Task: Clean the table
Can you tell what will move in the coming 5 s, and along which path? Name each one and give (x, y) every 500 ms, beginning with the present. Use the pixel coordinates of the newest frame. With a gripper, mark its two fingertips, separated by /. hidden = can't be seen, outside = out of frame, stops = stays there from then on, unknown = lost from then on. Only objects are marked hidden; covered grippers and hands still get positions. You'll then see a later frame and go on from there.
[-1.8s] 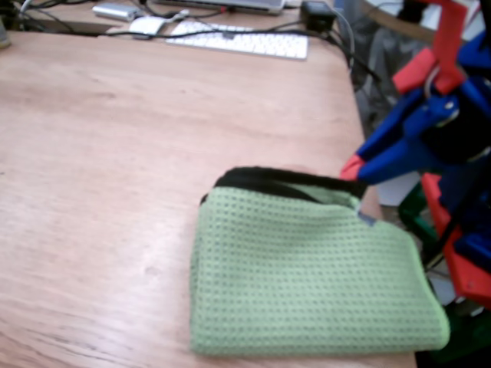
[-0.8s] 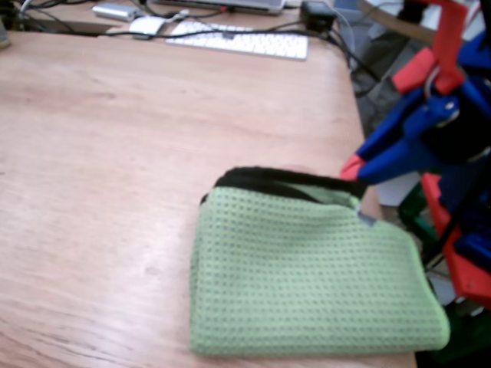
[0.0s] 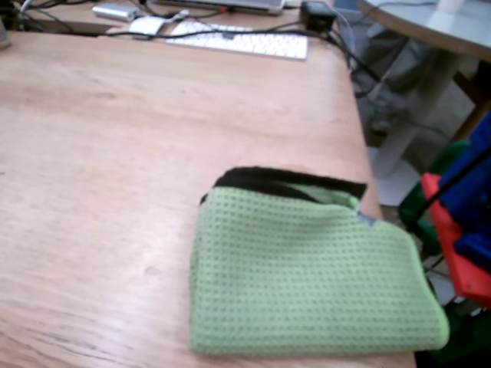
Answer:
green folded cloth: (308, 268) (308, 268) (308, 268) (300, 246) (280, 189) (281, 126) (283, 93) (168, 212) (126, 250) (191, 165) (256, 80)
blue gripper with red tips: outside outside outside (293, 219)/(255, 161) (263, 178)/(247, 151) (263, 123)/(260, 116) (273, 85)/(271, 79) (151, 198)/(152, 185) (107, 233)/(108, 218) (180, 151)/(180, 142) (252, 70)/(251, 65)

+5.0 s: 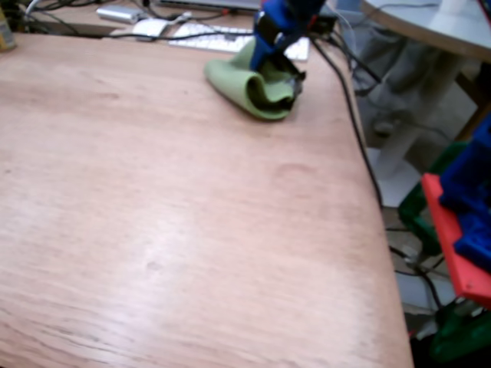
green folded cloth: (256, 80) (338, 62) (306, 86) (198, 137) (89, 188) (146, 156) (245, 104) (344, 52) (332, 129) (320, 205) (310, 267)
blue gripper with red tips: (252, 70)/(251, 65) (335, 47)/(334, 42) (298, 70)/(298, 64) (183, 124)/(184, 116) (68, 178)/(70, 169) (128, 146)/(130, 138) (233, 92)/(234, 86) (338, 39)/(338, 34) (312, 112)/(312, 104) (286, 185)/(286, 174) (266, 246)/(266, 227)

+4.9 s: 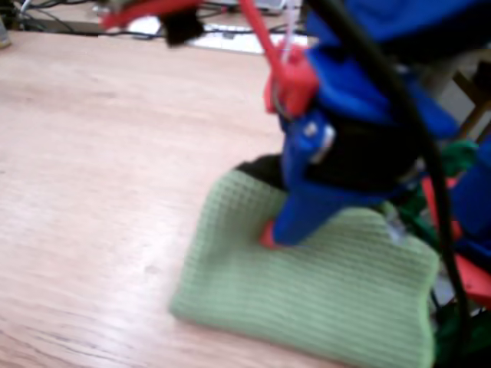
blue gripper with red tips: (265, 244)/(265, 230) (273, 255)/(269, 214) (282, 266)/(274, 198) (302, 246)/(292, 167) (371, 98)/(365, 76) (373, 100)/(368, 91) (358, 139)/(355, 132) (344, 179)/(341, 173) stops

